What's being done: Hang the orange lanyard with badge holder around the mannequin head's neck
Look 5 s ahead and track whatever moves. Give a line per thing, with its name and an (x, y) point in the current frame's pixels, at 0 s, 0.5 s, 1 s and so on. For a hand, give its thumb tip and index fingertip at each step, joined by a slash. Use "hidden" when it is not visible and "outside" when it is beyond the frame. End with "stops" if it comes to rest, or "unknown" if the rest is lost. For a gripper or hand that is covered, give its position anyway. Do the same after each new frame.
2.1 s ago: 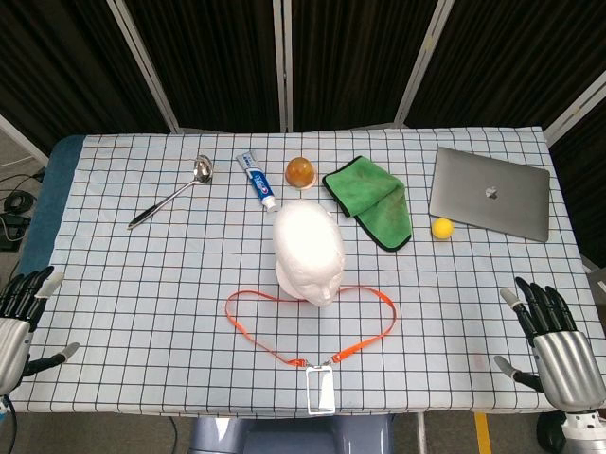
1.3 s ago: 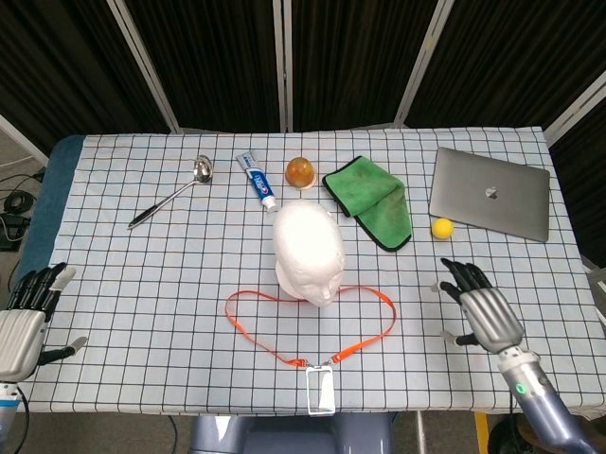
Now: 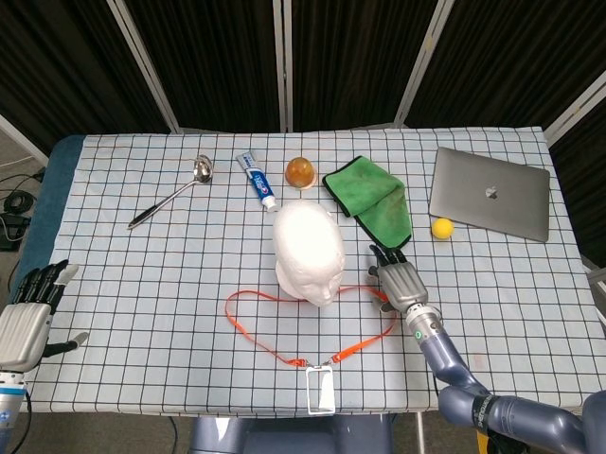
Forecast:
left robot hand: (87, 334)/(77, 266) (87, 333)/(78, 266) (89, 332)/(80, 266) (129, 320)/(131, 276) (194, 299)/(201, 278) (230, 294)/(236, 283) (239, 299)/(243, 292) (241, 303)/(244, 298) (243, 306)/(247, 301) (243, 315)/(247, 311) (236, 311)/(240, 307)
right robot hand: (383, 312)/(370, 282) (380, 310)/(371, 291) (377, 303)/(374, 295) (379, 300)/(377, 295) (381, 300)/(379, 294) (382, 300)/(380, 295) (382, 300)/(380, 295) (382, 303)/(380, 298) (383, 308)/(382, 303) (387, 322)/(384, 318) (390, 321)/(386, 317)

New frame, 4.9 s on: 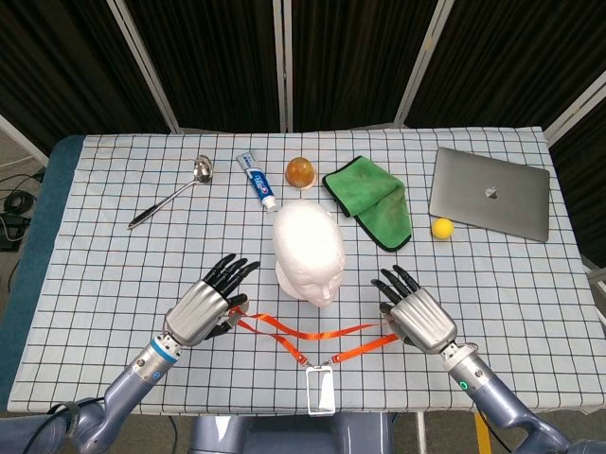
orange lanyard with badge holder: (316, 355) (315, 348) (312, 311) (307, 289) (305, 267) (303, 247) (300, 236) (303, 265) stops
left robot hand: (237, 313)/(241, 309) (234, 299)/(238, 294) (236, 276)/(238, 271) (236, 258)/(238, 253) (228, 238)/(231, 233) (224, 219)/(227, 215) (218, 214)/(221, 209) (232, 226)/(208, 159) (205, 231)/(189, 156) (148, 277)/(135, 204) (117, 308)/(100, 235)
right robot hand: (391, 323)/(386, 320) (386, 306)/(383, 302) (380, 274)/(379, 270) (368, 251)/(367, 247) (370, 221)/(369, 216) (372, 191)/(370, 187) (370, 173)/(369, 168) (369, 189)/(391, 113) (419, 187)/(437, 120) (474, 250)/(461, 216) (447, 316)/(422, 287)

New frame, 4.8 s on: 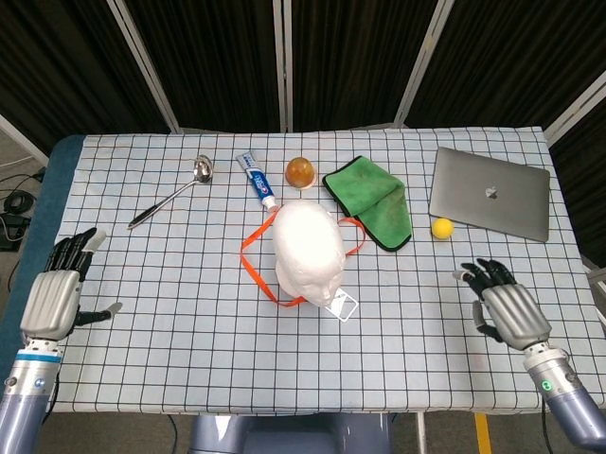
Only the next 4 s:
orange lanyard with badge holder: (303, 265) (303, 265) (303, 265) (303, 265) (304, 266) (307, 275) (312, 288) (316, 295) (316, 296)
left robot hand: (120, 305)/(104, 232) (112, 312)/(94, 240) (107, 311)/(89, 240) (106, 310)/(88, 239) (107, 311)/(89, 239) (108, 310)/(90, 239) (109, 312)/(91, 240) (110, 312)/(92, 241) (105, 315)/(88, 244)
right robot hand: (475, 303)/(454, 274) (404, 336)/(372, 307) (361, 341)/(330, 315) (355, 339)/(326, 312) (362, 346)/(332, 318) (370, 359)/(341, 333) (380, 380)/(347, 357) (388, 393)/(352, 368) (419, 361)/(389, 327)

